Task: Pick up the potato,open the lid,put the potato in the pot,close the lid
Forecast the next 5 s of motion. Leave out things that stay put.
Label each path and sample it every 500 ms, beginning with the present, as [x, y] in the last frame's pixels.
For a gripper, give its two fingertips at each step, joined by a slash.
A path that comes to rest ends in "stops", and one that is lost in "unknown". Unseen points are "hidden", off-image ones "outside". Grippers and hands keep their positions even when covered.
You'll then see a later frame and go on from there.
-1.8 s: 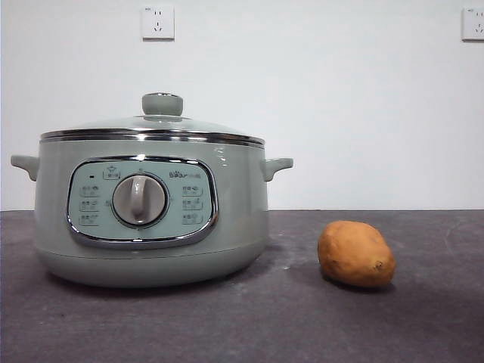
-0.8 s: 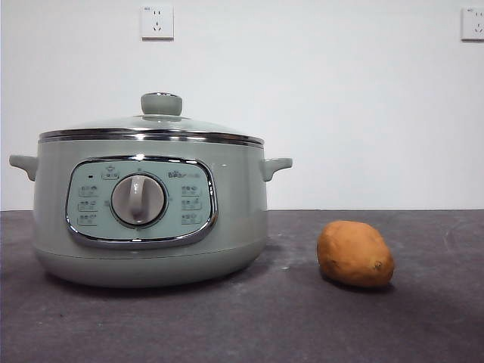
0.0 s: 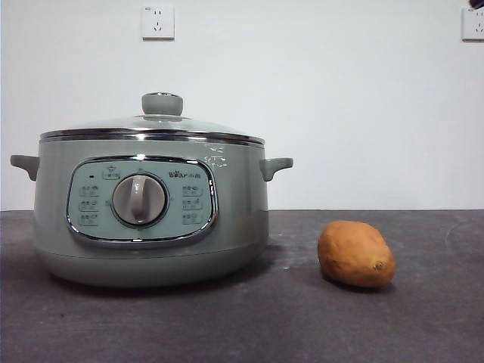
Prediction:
orange-brown potato: [355, 254] [355, 254] [355, 254] [365, 255] [387, 192] [406, 140] [408, 141] [369, 114] [251, 93] hidden hidden
glass pot lid with knob: [154, 126] [154, 126] [154, 126] [154, 126] [154, 126] [154, 126] [152, 122] [148, 112] hidden hidden hidden
left gripper: outside [3, 5]/[36, 0] [4, 3]/[37, 0] [3, 5]/[36, 0] [75, 37]/[109, 24] [137, 73]/[173, 55] [143, 108]/[184, 102] [137, 93]/[178, 87] outside outside outside
right gripper: [435, 0]/[473, 7] [411, 28]/[452, 64] [322, 166]/[401, 181] [329, 247]/[392, 245] [349, 186]/[420, 182] [366, 134]/[444, 129] [367, 136]/[447, 129] [332, 104]/[405, 106] [223, 78]/[279, 91] [140, 159]/[191, 167] [132, 184]/[196, 194]

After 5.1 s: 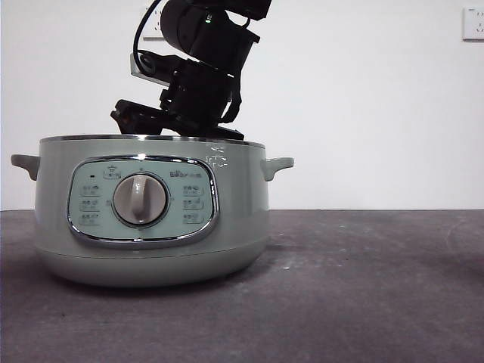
glass pot lid with knob: hidden [91, 21] [130, 81] [154, 122] stops
left gripper: outside outside [148, 99]/[189, 95] [146, 107]/[187, 103] [144, 112]/[188, 105] outside outside outside outside outside outside
right gripper: [130, 184]/[198, 195] outside outside outside outside outside outside [423, 67]/[430, 72] stops

